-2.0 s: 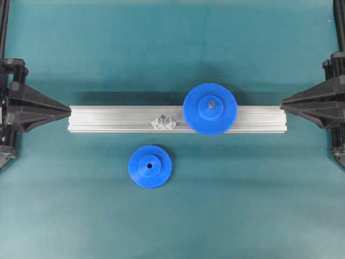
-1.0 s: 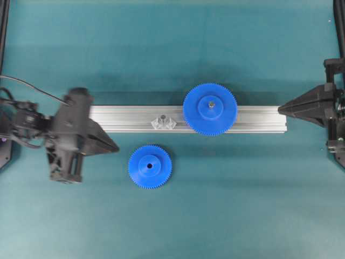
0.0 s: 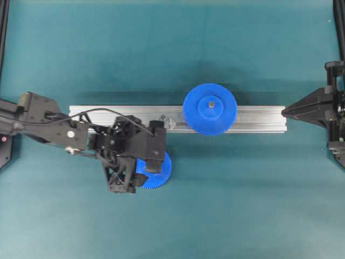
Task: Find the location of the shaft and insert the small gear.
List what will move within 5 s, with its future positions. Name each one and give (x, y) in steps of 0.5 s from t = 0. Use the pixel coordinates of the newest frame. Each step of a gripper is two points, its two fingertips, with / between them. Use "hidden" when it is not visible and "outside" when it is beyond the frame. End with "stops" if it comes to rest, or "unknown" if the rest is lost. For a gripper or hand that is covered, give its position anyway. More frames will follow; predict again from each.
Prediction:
small blue gear: (150, 167) (150, 167) (150, 167) (144, 166) (156, 128) (156, 119) (159, 122) (166, 119) (166, 117) (161, 116) (153, 116)
left gripper: (149, 178)/(151, 152) (151, 179)/(154, 155) (152, 179)/(154, 155) (147, 175)/(148, 154) (154, 137)/(156, 115) (156, 130)/(158, 107) (160, 133)/(161, 110) (167, 129)/(168, 107) (168, 126)/(168, 104) (163, 126)/(163, 104) (153, 125)/(154, 104)
right gripper: (281, 111)/(281, 114) (284, 112)/(284, 114) (284, 112)/(284, 115) (285, 111)/(285, 114) (290, 109)/(290, 112) stops

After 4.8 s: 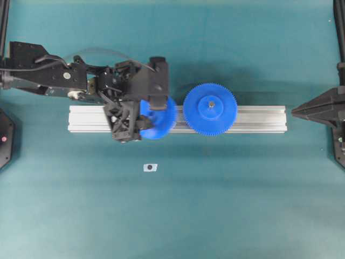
small blue gear: (155, 117) (150, 115) (159, 116) (168, 117) (165, 119) stops
left gripper: (154, 125)/(155, 104) (152, 125)/(153, 104) (161, 125)/(162, 104) (170, 126)/(171, 105) (170, 128)/(170, 107) (170, 128)/(170, 107) (169, 128)/(169, 107) (169, 128)/(169, 106) (169, 128)/(169, 106) (169, 128)/(168, 106) (166, 128)/(165, 105)

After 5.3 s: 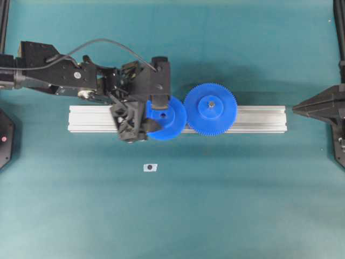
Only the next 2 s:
left gripper: (163, 128)/(163, 105) (148, 123)/(149, 96) (135, 124)/(136, 95) (122, 124)/(122, 95) (110, 125)/(109, 94)

